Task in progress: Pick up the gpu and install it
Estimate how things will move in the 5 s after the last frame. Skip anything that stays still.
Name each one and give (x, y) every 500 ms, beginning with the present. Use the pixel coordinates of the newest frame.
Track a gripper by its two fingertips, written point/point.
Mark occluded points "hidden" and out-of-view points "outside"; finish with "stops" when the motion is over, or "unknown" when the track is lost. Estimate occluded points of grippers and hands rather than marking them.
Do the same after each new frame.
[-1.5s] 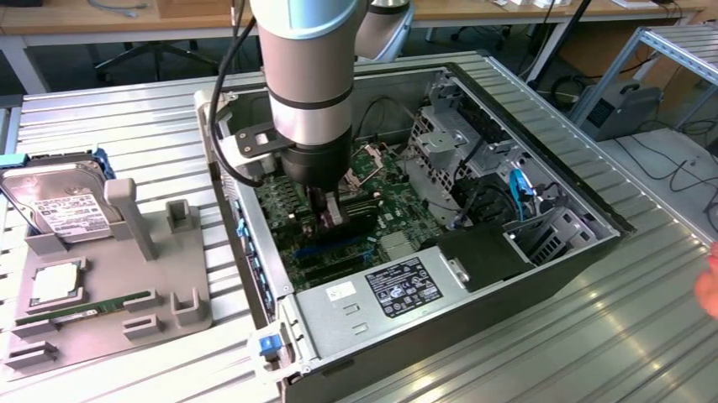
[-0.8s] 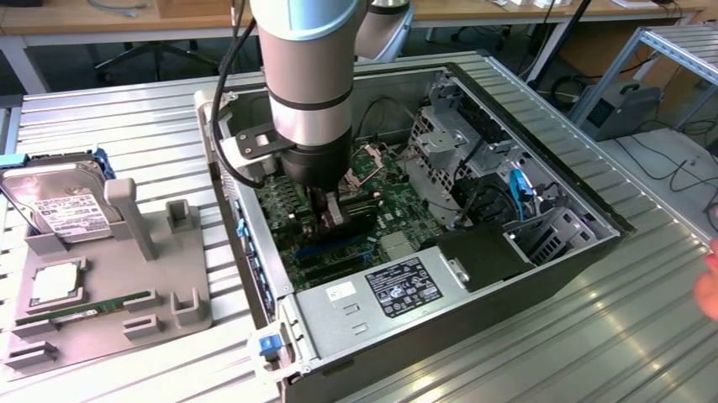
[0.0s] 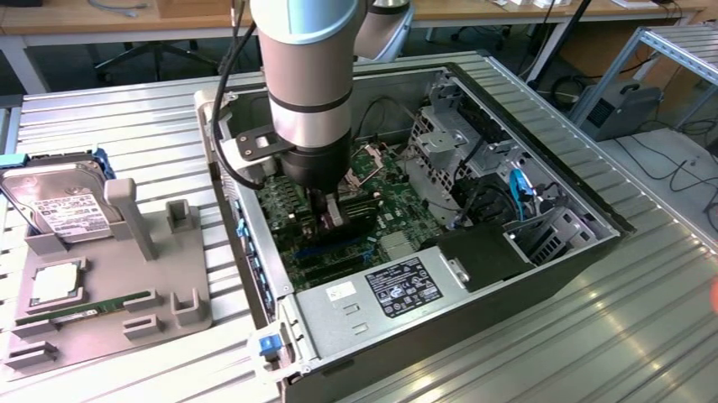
gripper: (318, 225)/(322, 235) (318, 226)/(322, 236) (318, 226)/(322, 236) (318, 226)/(322, 236) (317, 224)/(323, 238) (317, 222)/(324, 236) (318, 212)/(324, 226) (319, 211)/(325, 222) (330, 214)/(331, 215) (341, 212)/(341, 212) (347, 210)/(347, 210)

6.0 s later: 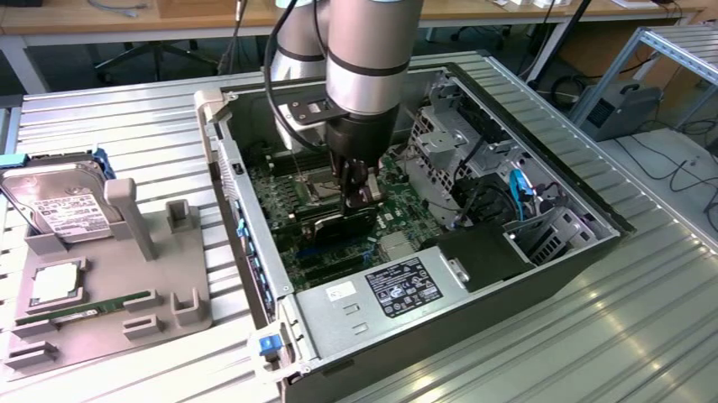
gripper: (345, 211)/(345, 211) (343, 211)/(343, 212) (343, 211)/(343, 212) (340, 212)/(341, 213) (311, 223)/(311, 223) (340, 214)/(341, 214) (354, 210)/(354, 210) (357, 205)/(358, 205) stops

